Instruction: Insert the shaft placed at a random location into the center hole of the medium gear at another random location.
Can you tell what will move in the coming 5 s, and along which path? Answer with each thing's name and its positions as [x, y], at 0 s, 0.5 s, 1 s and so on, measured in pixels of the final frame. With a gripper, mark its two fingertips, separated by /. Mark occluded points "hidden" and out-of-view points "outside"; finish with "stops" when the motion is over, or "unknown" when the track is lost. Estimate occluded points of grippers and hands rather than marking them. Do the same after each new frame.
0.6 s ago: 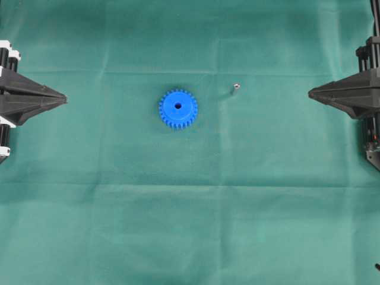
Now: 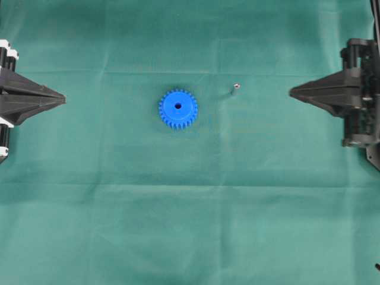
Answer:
small metal shaft: [236, 89] [236, 89] [236, 89] [236, 89] [236, 89] [236, 87] [236, 83] [235, 81] [220, 88] [188, 94] [176, 98]
robot's left gripper: [44, 86]/[44, 91] [47, 88]/[46, 92] [49, 89]/[48, 93] [49, 89]/[48, 94] stops
robot's right gripper: [285, 91]/[285, 91] [240, 102]/[246, 66] [227, 97]/[235, 67] [225, 100]/[233, 71] [229, 89]/[231, 83] [229, 88]/[231, 84] [230, 80]/[231, 75] [231, 78]/[232, 73] [211, 88]/[212, 83] [176, 95]/[177, 89] [167, 98]/[168, 93]

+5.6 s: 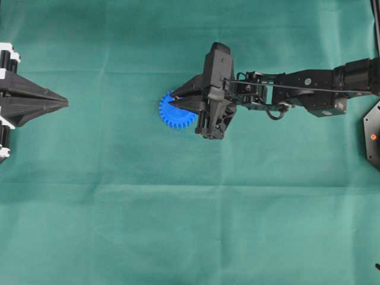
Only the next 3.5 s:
robot's right gripper: [168, 101]/[169, 96] [168, 102]/[169, 97] [170, 105]/[171, 100] [170, 105]/[171, 100] [168, 120]/[172, 93] [168, 118]/[171, 90] [171, 111]/[175, 81] [198, 113]/[202, 83]

